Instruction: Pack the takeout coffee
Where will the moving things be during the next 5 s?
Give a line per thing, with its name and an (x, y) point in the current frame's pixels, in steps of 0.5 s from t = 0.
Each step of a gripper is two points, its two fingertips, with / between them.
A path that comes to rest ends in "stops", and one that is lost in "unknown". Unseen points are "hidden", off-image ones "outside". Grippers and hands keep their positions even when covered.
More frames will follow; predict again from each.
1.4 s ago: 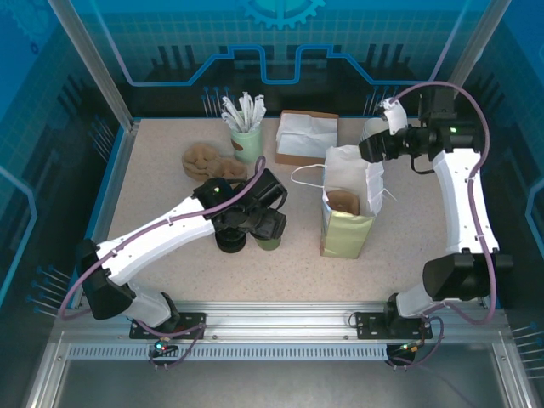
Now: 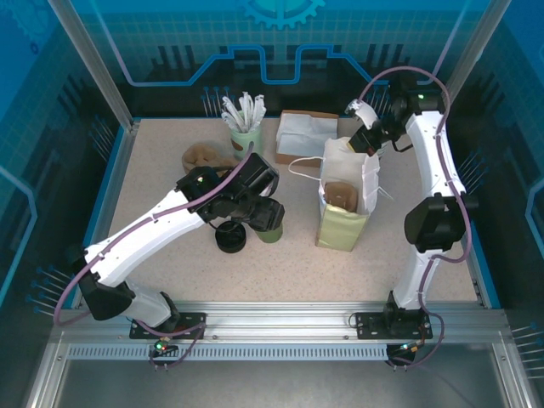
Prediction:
green and white paper bag: (347, 195) (333, 197) (319, 200) (307, 203) (298, 205) (291, 207) (288, 204) (289, 199) (283, 197) (279, 198) (275, 199)
green coffee cup with black lid: (269, 224) (266, 213) (263, 203) (265, 195) (272, 190) (279, 186) (284, 189) (289, 186) (286, 187) (283, 190) (280, 192)
brown pulp cup carrier: (339, 205) (328, 208) (317, 212) (307, 215) (298, 216) (290, 216) (287, 215) (287, 213) (282, 212) (278, 213) (276, 214)
robot's left gripper: (254, 209)/(275, 217) (249, 204)/(270, 211) (244, 195)/(266, 204) (241, 182)/(263, 191) (251, 177)/(274, 186) (261, 177)/(283, 186) (266, 183)/(287, 192) (275, 176)/(296, 187) (272, 182)/(292, 193) (267, 185)/(287, 193) (265, 183)/(286, 191)
robot's right gripper: (348, 147)/(348, 147) (338, 146)/(338, 146) (325, 151)/(325, 151) (319, 158)/(319, 158) (314, 164)/(314, 164) (310, 160)/(310, 160) (306, 156)/(306, 156) (304, 154)/(304, 154) (296, 151)/(296, 151) (292, 155)/(292, 155) (288, 157)/(288, 157)

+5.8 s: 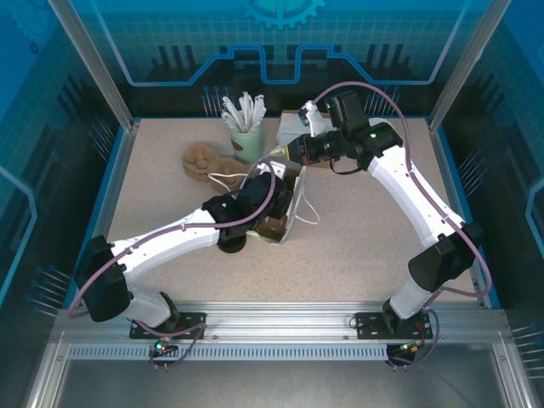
green and white paper bag: (274, 196) (275, 196) (273, 196) (273, 196) (272, 196) (272, 195) (271, 193) (272, 191) (276, 190) (282, 190) (284, 191)
robot's left gripper: (264, 186)/(285, 193) (266, 184)/(286, 191) (265, 179)/(286, 185) (265, 180)/(286, 186) (267, 181)/(287, 187) (267, 181)/(287, 187) (267, 180)/(287, 184) (267, 180)/(287, 184) (271, 184)/(290, 187) (274, 184)/(293, 186) (277, 180)/(296, 182)
robot's right gripper: (287, 154)/(287, 154) (287, 155)/(287, 155) (286, 155)/(286, 155) (286, 155)/(286, 155) (285, 155)/(285, 155) (285, 153)/(285, 153) (284, 152)/(284, 152) (281, 151)/(283, 151) (285, 149)/(292, 149) (301, 143)/(311, 144) (320, 160)/(331, 161)

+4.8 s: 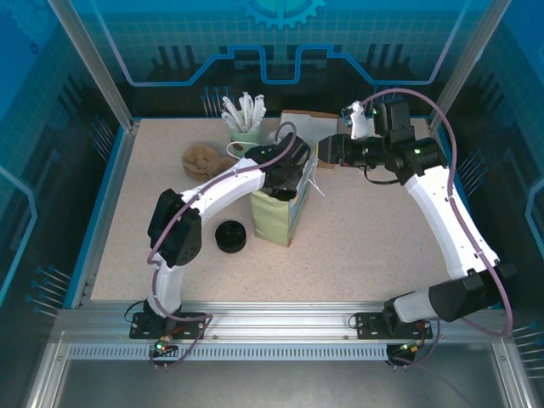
green and white paper bag: (284, 191) (285, 191) (286, 190) (286, 189) (287, 188) (287, 186) (287, 185) (288, 184) stops
green coffee cup with black lid: (284, 190) (285, 188) (286, 186) (287, 184) (289, 183) (290, 181) (292, 179) stops
robot's left gripper: (276, 181)/(295, 183) (278, 179)/(297, 181) (279, 178)/(298, 180) (280, 177)/(299, 179) (282, 175)/(300, 177) (282, 175)/(301, 176) (277, 176)/(305, 177) (274, 176)/(304, 177) (273, 176)/(303, 176) (272, 177)/(302, 176) (278, 172)/(309, 171)
robot's right gripper: (317, 151)/(327, 153) (324, 172)/(335, 174) (323, 181)/(334, 183) (322, 182)/(333, 183) (316, 177)/(327, 180) (309, 161)/(321, 165) (308, 167)/(320, 170) (315, 170)/(319, 171) (321, 169)/(321, 169) stops

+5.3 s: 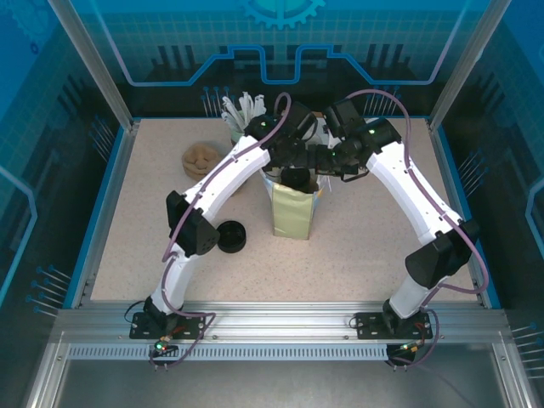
green and white paper bag: (293, 184) (292, 188) (291, 192) (288, 192) (281, 195) stops
green coffee cup with black lid: (295, 182) (293, 184) (291, 187) (290, 190) stops
brown pulp cup carrier: (294, 199) (294, 202) (293, 206) (291, 208) (285, 210) stops
robot's left gripper: (278, 166)/(310, 163) (266, 139)/(298, 127) (245, 134)/(275, 119) (225, 131)/(255, 116) (204, 120)/(233, 107) (204, 108)/(233, 96) (207, 134)/(233, 124) (211, 130)/(227, 123) (224, 131)/(234, 126) (228, 127)/(235, 123) (231, 124)/(233, 123)
robot's right gripper: (323, 170)/(323, 170) (320, 177)/(320, 177) (316, 184)/(316, 184) (311, 183)/(311, 183) (305, 188)/(305, 188) (302, 189)/(311, 191) (322, 180)/(335, 180) (339, 178)/(354, 178) (345, 181)/(360, 183) stops

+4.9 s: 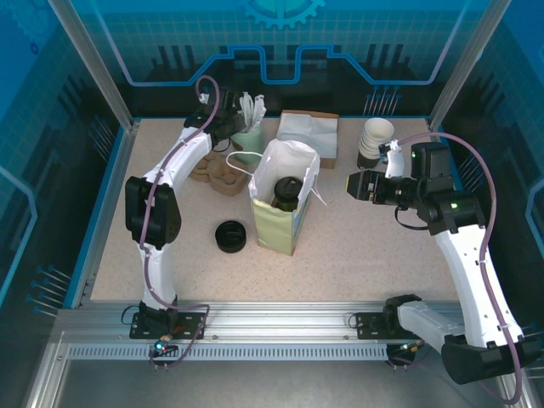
white paper-wrapped straw: (241, 122) (241, 115) (240, 108) (239, 107) (238, 107) (245, 123) (258, 151) (270, 178) (271, 186) (273, 193) (274, 195)
robot's left gripper: (231, 124)/(233, 123) (231, 115)/(232, 115) (226, 102)/(229, 101) (226, 109)/(231, 107) (229, 113)/(231, 113) (210, 90)/(212, 90) (216, 103)/(220, 103) (262, 165)/(264, 166) (266, 186)/(269, 188) (265, 181)/(277, 191) (252, 162)/(268, 168)

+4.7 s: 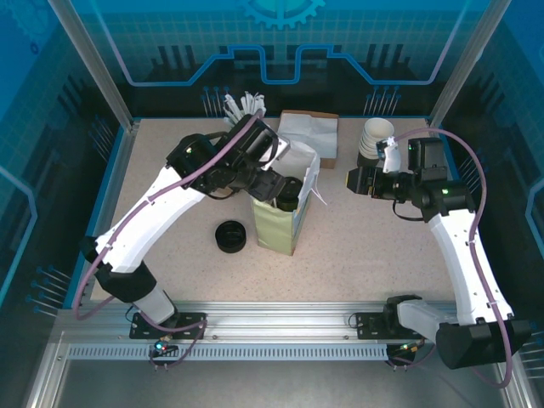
green coffee cup with black lid: (287, 194) (287, 194) (287, 194) (286, 194) (281, 193) (277, 194) stops
white paper-wrapped straw: (274, 195) (274, 195) (274, 195) (272, 194) (266, 194) (262, 196) stops
robot's left gripper: (261, 175)/(276, 185) (252, 160)/(268, 164) (258, 162)/(265, 164) (257, 164)/(259, 164) (252, 166)/(253, 166) (246, 171)/(249, 171) (240, 171)/(254, 170) (222, 161)/(241, 159) (209, 169)/(230, 167) (204, 174)/(226, 172) (203, 178)/(225, 176)
robot's right gripper: (347, 179)/(359, 182) (349, 179)/(361, 181) (350, 178)/(363, 180) (347, 156)/(359, 160) (324, 132)/(337, 135) (305, 129)/(319, 131) (306, 131)/(322, 131) (305, 137)/(321, 135) (303, 144)/(320, 140) (304, 144)/(315, 142) (304, 144)/(313, 142)

